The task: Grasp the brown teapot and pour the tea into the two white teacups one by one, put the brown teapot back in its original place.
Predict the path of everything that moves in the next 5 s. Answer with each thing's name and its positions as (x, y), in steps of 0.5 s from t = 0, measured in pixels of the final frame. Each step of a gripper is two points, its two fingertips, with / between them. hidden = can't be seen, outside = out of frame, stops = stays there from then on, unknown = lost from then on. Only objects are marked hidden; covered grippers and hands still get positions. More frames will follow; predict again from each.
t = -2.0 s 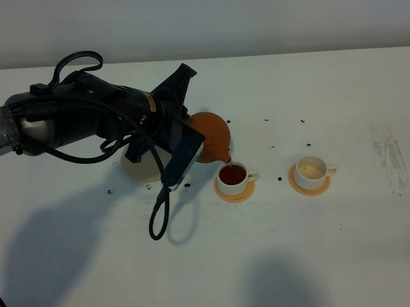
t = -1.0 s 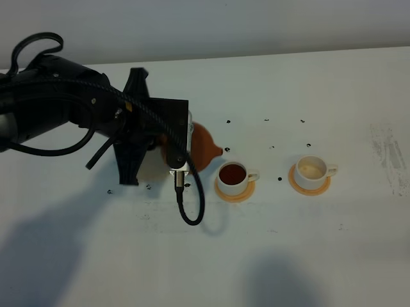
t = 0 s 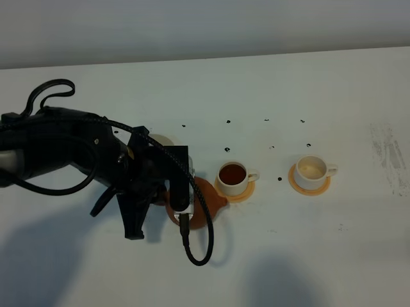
brown clay teapot: (192, 203) (208, 174) (229, 148) (261, 136) (269, 135) (275, 136) (280, 136) (285, 132) (289, 132) (291, 130) (292, 127)
black robot gripper: (160, 196)/(160, 203) (176, 168)/(177, 175) (198, 143)/(198, 150) (230, 127)/(230, 134) (242, 123)/(240, 130) (250, 123)/(247, 129) (258, 119)/(254, 126) (266, 113)/(261, 119) (272, 112)/(267, 118) (274, 109)/(270, 115) (276, 106)/(272, 111)

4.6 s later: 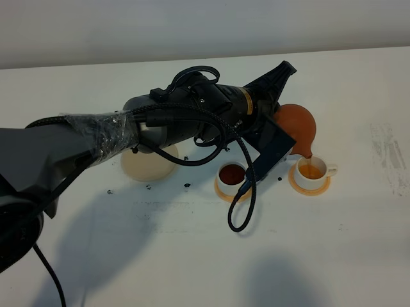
brown clay teapot: (291, 130) (292, 126) (294, 124) (297, 124) (298, 121) (299, 120) (301, 120) (304, 120) (302, 120) (296, 118) (290, 117)
black robot gripper: (274, 109)/(270, 114) (277, 105)/(272, 110) (280, 102)/(275, 108) (283, 101)/(278, 106) (285, 99)/(280, 103) (286, 98)/(281, 102) (289, 98)/(284, 102) (293, 98)/(287, 102) (289, 98)/(283, 102) (279, 98)/(274, 104) (270, 98)/(265, 105)

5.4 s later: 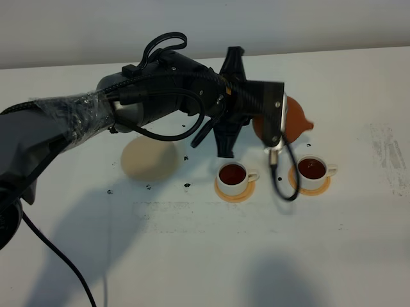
brown clay teapot: (279, 120) (275, 101) (272, 125) (280, 134) (279, 140) (274, 115) (234, 110) (176, 101) (146, 131) (143, 145) (137, 153)
black robot gripper: (247, 111)/(247, 118) (247, 109)/(252, 114) (249, 136)/(254, 141) (258, 147)/(264, 151) (258, 154)/(264, 159) (254, 130)/(260, 134) (213, 125)/(219, 129) (154, 116)/(160, 120) (123, 148)/(130, 152) (120, 162)/(127, 166) (115, 169)/(122, 173)

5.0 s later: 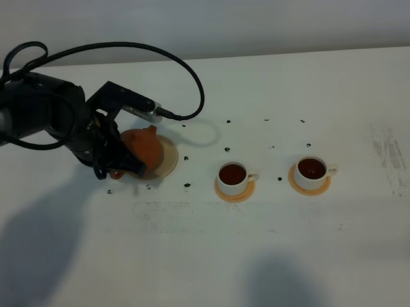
black robot gripper: (115, 169)/(122, 173) (119, 169)/(126, 173) (116, 167)/(131, 174) (104, 151)/(125, 163) outside outside outside outside outside outside outside

